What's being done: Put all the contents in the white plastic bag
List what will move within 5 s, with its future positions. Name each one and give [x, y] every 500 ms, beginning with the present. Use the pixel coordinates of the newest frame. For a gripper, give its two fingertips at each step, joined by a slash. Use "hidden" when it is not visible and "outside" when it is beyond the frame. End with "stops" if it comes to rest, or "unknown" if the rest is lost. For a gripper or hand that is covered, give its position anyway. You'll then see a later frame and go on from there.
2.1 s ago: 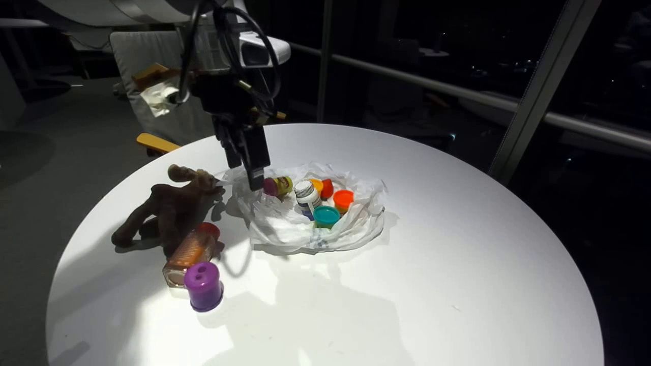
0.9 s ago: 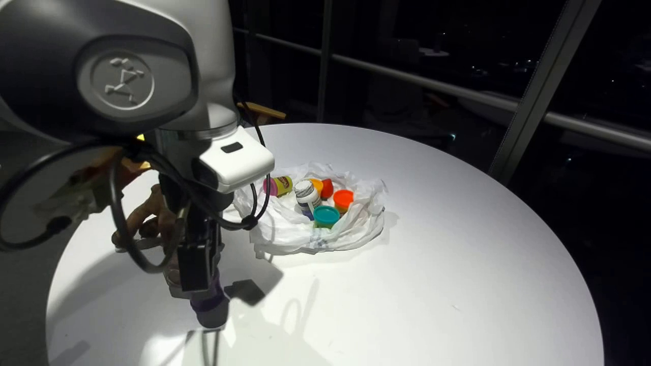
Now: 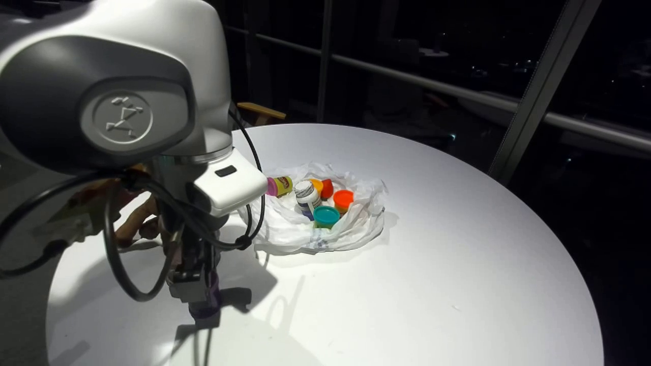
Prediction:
purple plastic container: [202, 293] [219, 236] [232, 175] [258, 177] [273, 196] stops
gripper: [203, 304]/[208, 277] [219, 248]/[221, 225] [232, 163]/[231, 147] [262, 182]/[259, 168] [279, 200]/[274, 184] [266, 177]/[248, 158] [226, 205]/[190, 191] [198, 260]/[150, 250] [200, 256]/[152, 248] [213, 255]/[171, 247] [206, 261]/[183, 253]

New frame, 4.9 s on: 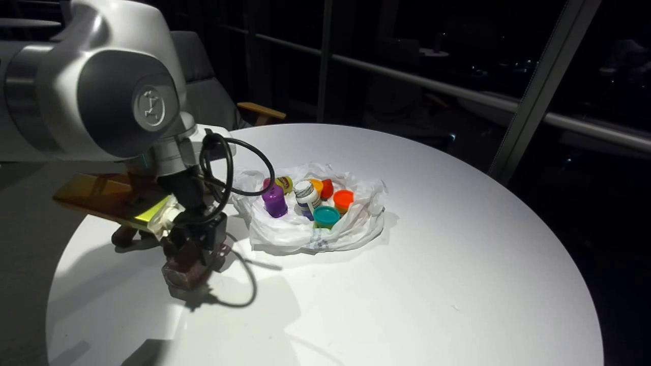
spice bottle with red cap: [192, 258] [194, 207] [228, 182] [269, 164] [296, 163] [300, 180] [298, 194] stops
gripper: [207, 259]/[183, 253] [205, 220]/[185, 209] [238, 150]/[222, 138] [284, 147]/[271, 135] [300, 170]/[287, 160] [311, 179]/[296, 171] [321, 181]/[296, 170] [325, 156]/[295, 141] [262, 156]/[235, 140] [159, 160]/[137, 142] [173, 202]/[146, 185]

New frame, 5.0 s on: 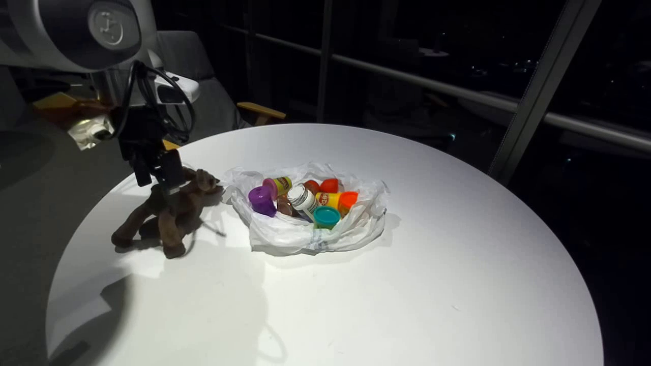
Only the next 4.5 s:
brown plush moose: [171, 209] [178, 204] [185, 198] [197, 179] [231, 109] [261, 130] [284, 155] [303, 175] [308, 181] [309, 182]
gripper: [173, 202]/[146, 185] [188, 211]/[159, 196] [179, 218]/[165, 210] [193, 183]/[188, 179] [225, 112]/[220, 107] [248, 134]/[246, 129] [274, 157]/[272, 151] [301, 184]/[295, 169] [310, 177]/[294, 146] [289, 154]/[269, 127]

